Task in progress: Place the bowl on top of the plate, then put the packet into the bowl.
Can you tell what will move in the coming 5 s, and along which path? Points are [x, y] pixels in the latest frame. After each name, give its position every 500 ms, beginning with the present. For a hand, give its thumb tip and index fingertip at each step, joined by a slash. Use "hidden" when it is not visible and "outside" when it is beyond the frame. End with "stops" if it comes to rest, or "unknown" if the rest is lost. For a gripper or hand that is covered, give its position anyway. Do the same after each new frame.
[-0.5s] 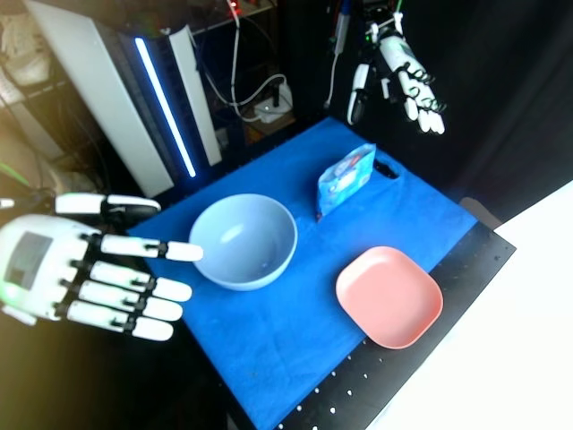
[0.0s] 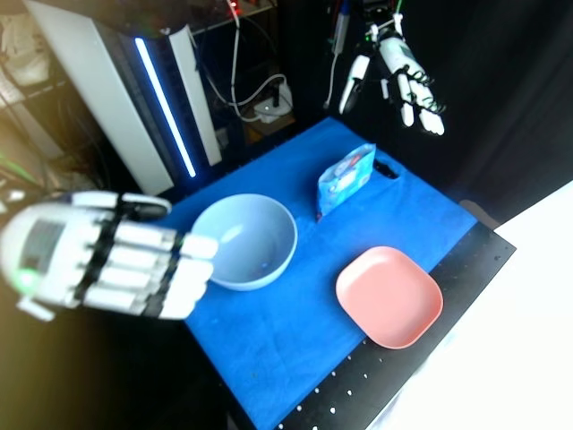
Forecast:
light blue bowl: [244, 242] [248, 241] [252, 240] [247, 243] [236, 256] [244, 253] [271, 252] [327, 263] [390, 279] [394, 279] [398, 279]
left robot hand: [169, 208]/[217, 247] [190, 215]/[234, 241] [212, 221]/[251, 235] [219, 220]/[250, 228] [216, 224]/[246, 233] [225, 220]/[259, 230] [248, 215]/[282, 221] [299, 223]/[329, 227] [363, 236]/[392, 242] [363, 220]/[409, 231] [363, 203]/[427, 220]
right robot hand: [342, 112]/[408, 125] [340, 114]/[407, 129] [338, 116]/[405, 133] [339, 117]/[405, 134] [339, 118]/[404, 135] [338, 118]/[402, 134] [338, 117]/[402, 135] [336, 117]/[401, 137] [333, 117]/[399, 140] stops

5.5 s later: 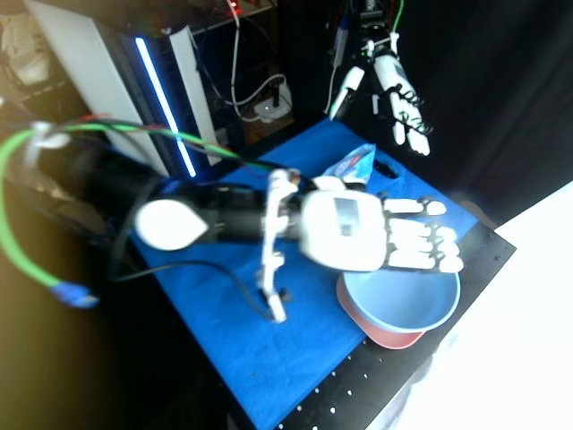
blue packet: [346, 180] [346, 180] [342, 178] [354, 165] [377, 146] [398, 139] [409, 182] [420, 224] [410, 252] [390, 266] [390, 266]
left robot hand: [364, 186]/[444, 209] [303, 155]/[390, 181] [254, 146]/[329, 168] [237, 157]/[300, 175] [236, 170]/[297, 190] [236, 181]/[294, 203] [238, 185]/[296, 208] [239, 188]/[297, 213] [239, 191]/[297, 218] [231, 192]/[285, 223] [198, 192]/[238, 231]
right robot hand: [332, 119]/[400, 143] [330, 131]/[398, 154] [331, 149]/[367, 176] [342, 148]/[365, 172] [357, 133]/[395, 145] [372, 130]/[421, 133] [385, 174]/[433, 180] [398, 219]/[445, 227] [387, 214]/[458, 242] [362, 175]/[464, 224] [347, 126]/[443, 164]

